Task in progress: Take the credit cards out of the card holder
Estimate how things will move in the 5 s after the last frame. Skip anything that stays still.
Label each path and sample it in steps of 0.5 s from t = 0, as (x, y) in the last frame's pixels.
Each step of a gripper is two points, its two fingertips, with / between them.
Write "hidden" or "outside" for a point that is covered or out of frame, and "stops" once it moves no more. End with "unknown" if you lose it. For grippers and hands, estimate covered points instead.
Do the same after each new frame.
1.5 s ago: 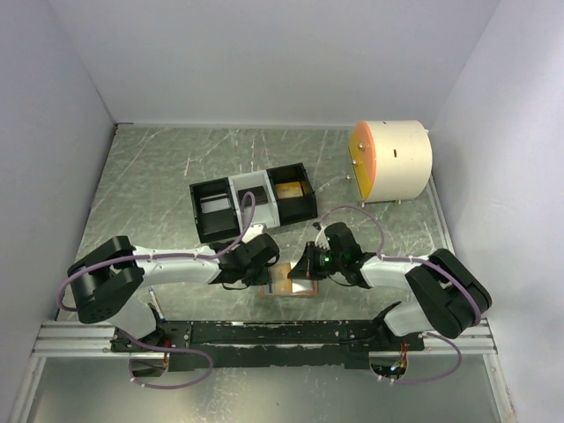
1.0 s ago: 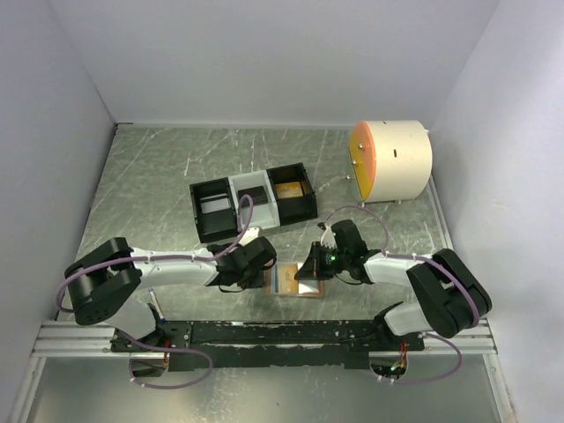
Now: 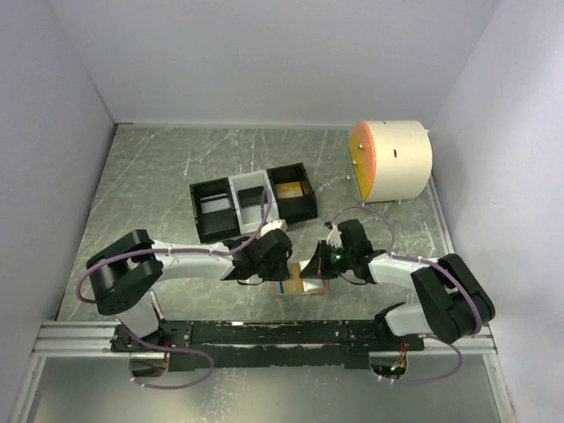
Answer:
robot's right gripper: (301, 274)/(302, 275) (302, 275)/(305, 276) (299, 276)/(301, 277) (300, 276)/(300, 276) (307, 276)/(307, 276) (310, 273)/(311, 273) (301, 276)/(303, 277) (308, 273)/(309, 273) (314, 273)/(315, 273) (313, 272)/(314, 272) (309, 271)/(312, 272)

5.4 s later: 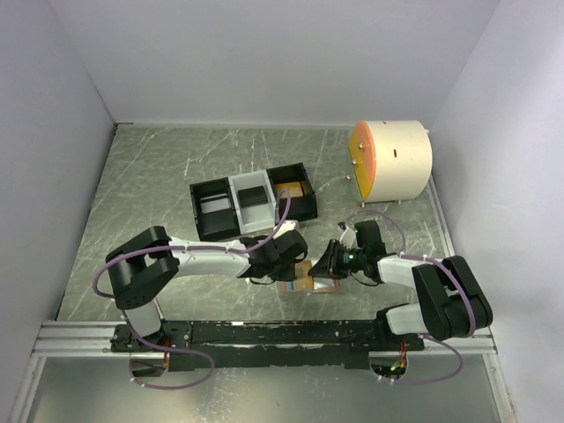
robot's left gripper: (292, 277)/(294, 277) (293, 277)/(293, 277) (295, 276)/(296, 276) (295, 276)/(295, 276) (295, 276)/(296, 276) (293, 275)/(293, 275) (286, 276)/(290, 277) (302, 270)/(307, 271) (301, 275)/(302, 275) stops
robot's right gripper: (309, 272)/(311, 274) (309, 273)/(310, 274) (315, 271)/(315, 272) (318, 270)/(319, 270) (312, 272)/(313, 273) (321, 268)/(321, 269) (318, 268)/(320, 269) (317, 268)/(320, 270) (314, 270)/(317, 272) stops

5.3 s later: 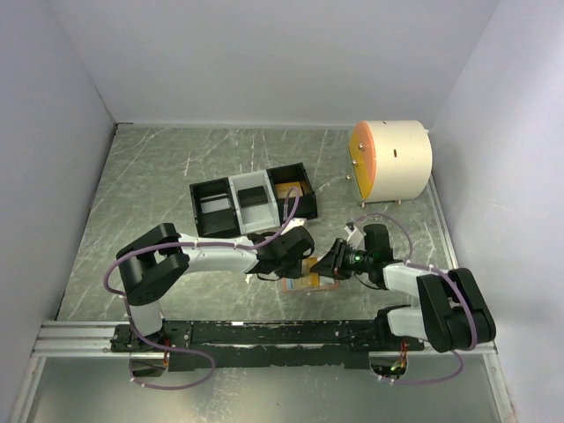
brown card holder: (309, 274) (310, 274) (310, 273) (309, 273) (309, 273) (300, 274) (290, 275) (283, 276) stops
gold credit card: (312, 272) (314, 271) (316, 271) (317, 270) (322, 259) (316, 250) (308, 240) (303, 224) (301, 197) (292, 188) (286, 189)
robot's left gripper: (300, 275)/(300, 275) (300, 275)/(300, 275) (300, 275)/(300, 275) (300, 275)/(300, 275) (300, 275)/(300, 275) (291, 275)/(291, 275) (267, 276)/(272, 277) (247, 254)/(275, 254) (199, 227)/(228, 220) (170, 219)/(200, 211) (164, 226)/(194, 219)
robot's right gripper: (310, 269)/(313, 271) (314, 269)/(315, 269) (311, 274)/(314, 276) (313, 269)/(316, 271) (318, 262)/(318, 263) (318, 262)/(319, 263) (313, 245)/(313, 246) (305, 231)/(306, 231) (305, 199)/(305, 198) (301, 188)/(301, 187) (296, 189)/(296, 188)

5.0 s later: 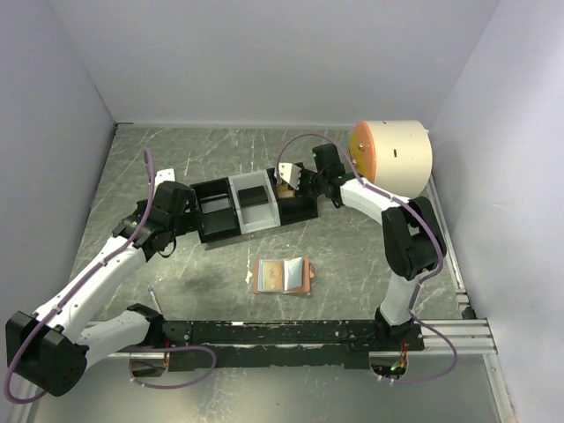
robot's right gripper: (296, 188)/(296, 188) (290, 181)/(290, 180) (285, 183)/(285, 182) (286, 188)/(286, 178) (284, 182)/(287, 168) (291, 181)/(293, 181) (291, 194)/(292, 193) (286, 198)/(288, 198) (290, 196)/(292, 196) (289, 193)/(292, 192) (287, 191)/(293, 190)

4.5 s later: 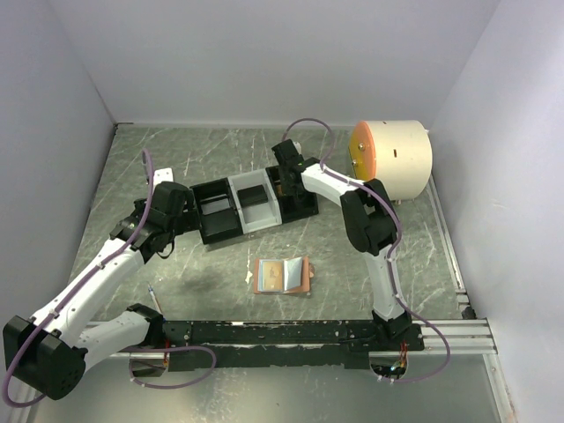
robot's left gripper: (160, 224)/(191, 218) (160, 224)/(191, 218) (160, 224)/(191, 218) (161, 223)/(192, 216) (156, 228)/(187, 220) (156, 231)/(187, 224) (156, 231)/(188, 224) (157, 232)/(189, 225) (195, 240)/(220, 236) (200, 251)/(223, 243) (197, 256)/(220, 246)
robot's right gripper: (289, 193)/(292, 193) (287, 191)/(292, 191) (288, 174)/(304, 174) (274, 217)/(294, 219) (266, 257)/(287, 254) (262, 270)/(283, 265) (261, 272)/(283, 267) (261, 271)/(279, 267) (263, 271)/(278, 269) (260, 273)/(281, 267) (258, 272)/(277, 266)

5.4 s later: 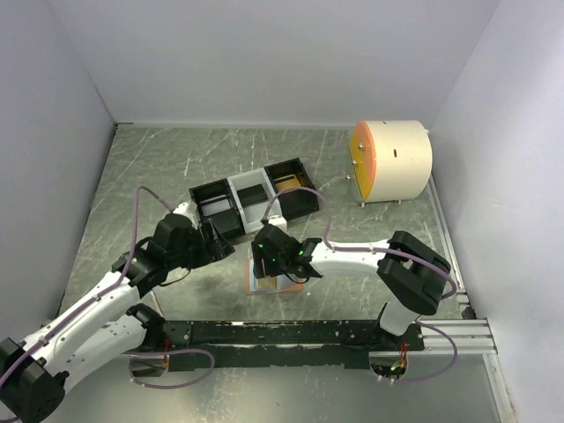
robot's left gripper: (213, 257)/(234, 249) (232, 278)/(249, 275) (250, 285)/(260, 283) (258, 282)/(265, 281) (264, 279)/(272, 279) (279, 275)/(290, 275) (274, 272)/(286, 273) (264, 274)/(278, 275) (272, 275)/(285, 275) stops
robot's right gripper: (255, 271)/(273, 268) (254, 269)/(270, 267) (253, 269)/(269, 267) (254, 268)/(272, 267) (260, 263)/(283, 262) (274, 247)/(295, 248) (274, 256)/(285, 256) (282, 271)/(291, 272) (283, 267)/(291, 269) stops

